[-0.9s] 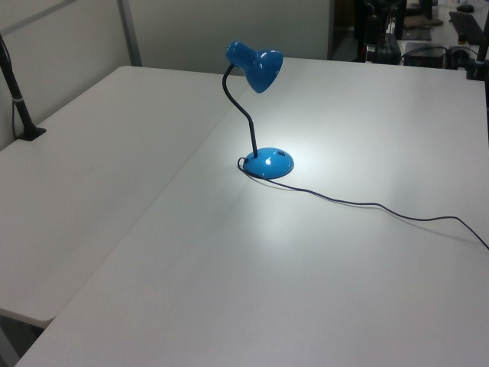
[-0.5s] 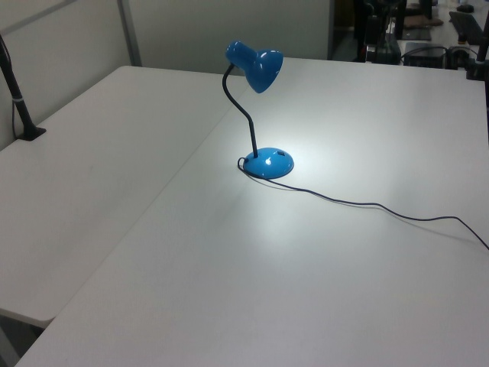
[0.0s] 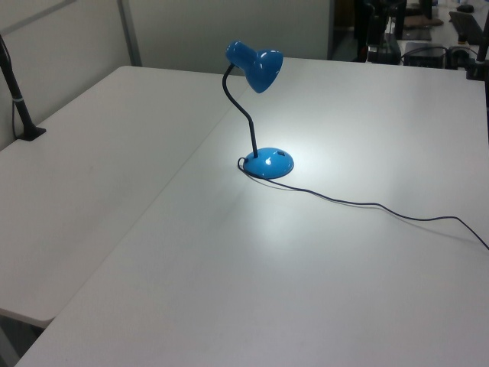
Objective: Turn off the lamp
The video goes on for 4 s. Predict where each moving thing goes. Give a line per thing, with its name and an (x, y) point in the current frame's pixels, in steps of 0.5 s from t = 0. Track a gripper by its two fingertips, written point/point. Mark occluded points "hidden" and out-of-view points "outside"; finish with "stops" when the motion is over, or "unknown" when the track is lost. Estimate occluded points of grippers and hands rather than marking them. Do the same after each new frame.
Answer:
gripper: (378, 47)/(372, 61) (365, 54)/(372, 69) (334, 94)/(335, 98) (309, 125)/(309, 126) (290, 143)/(290, 143) (285, 153)/(285, 153) (284, 155)/(284, 155) (318, 148)/(318, 148) (354, 90)/(356, 98)

